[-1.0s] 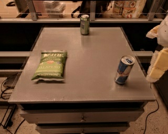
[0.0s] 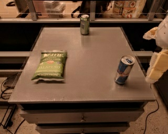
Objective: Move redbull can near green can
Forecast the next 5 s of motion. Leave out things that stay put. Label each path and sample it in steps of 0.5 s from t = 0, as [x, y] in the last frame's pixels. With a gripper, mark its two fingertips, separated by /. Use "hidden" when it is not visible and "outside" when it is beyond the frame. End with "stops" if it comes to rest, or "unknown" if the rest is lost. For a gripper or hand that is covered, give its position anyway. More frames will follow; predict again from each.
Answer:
blue and silver Red Bull can: [124, 70] [124, 70] [124, 70] [124, 69] [122, 68] [124, 59] [129, 43] [132, 28] [129, 28] [118, 29] [110, 28]
white robot gripper with yellow fingers: [149, 80]/[145, 37] [144, 83]/[140, 41] [135, 84]/[132, 44] [126, 80]/[125, 52] [121, 73]/[122, 57] [123, 64]/[124, 47] [127, 48]/[129, 32] [130, 33]/[133, 17] [126, 32]/[129, 18] [115, 32]/[117, 20] [107, 30]/[109, 20]

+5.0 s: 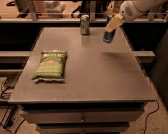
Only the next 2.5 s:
blue and silver Red Bull can: [110, 28] [105, 26] [102, 26] [98, 26] [96, 27] [95, 27]
white robot gripper with yellow fingers: [107, 30]/[109, 20] [102, 28]/[104, 19] [98, 27]/[101, 19] [95, 27]/[98, 21] [93, 28]/[96, 21] [92, 28]/[95, 22]

